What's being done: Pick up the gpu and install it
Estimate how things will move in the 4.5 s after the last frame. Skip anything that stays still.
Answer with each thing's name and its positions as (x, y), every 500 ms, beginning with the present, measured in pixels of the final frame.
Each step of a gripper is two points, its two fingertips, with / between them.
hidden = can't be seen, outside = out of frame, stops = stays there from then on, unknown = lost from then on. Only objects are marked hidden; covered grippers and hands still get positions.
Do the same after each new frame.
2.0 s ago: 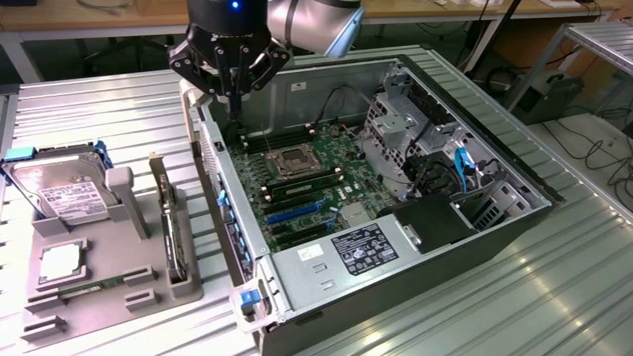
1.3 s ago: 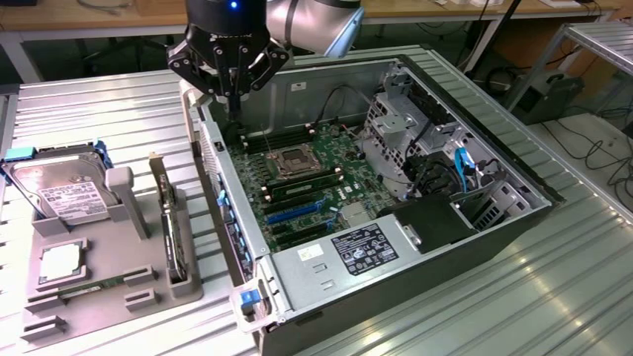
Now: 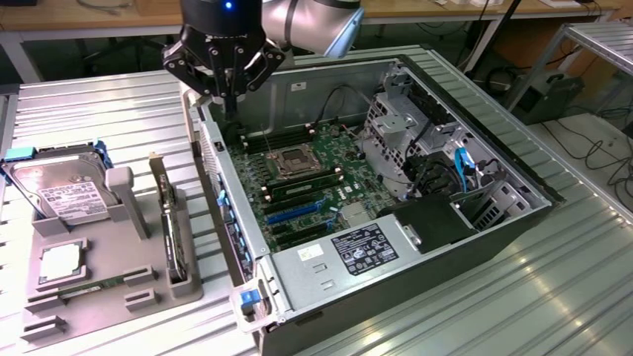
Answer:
gripper: (231, 115)/(230, 115) (229, 116)/(229, 116) (228, 116)/(227, 116) (226, 116)/(226, 116) (225, 117)/(224, 117) (223, 117)/(223, 117) (191, 123)/(190, 123) (192, 143)/(191, 143) (194, 151)/(193, 151) (195, 155)/(194, 155)

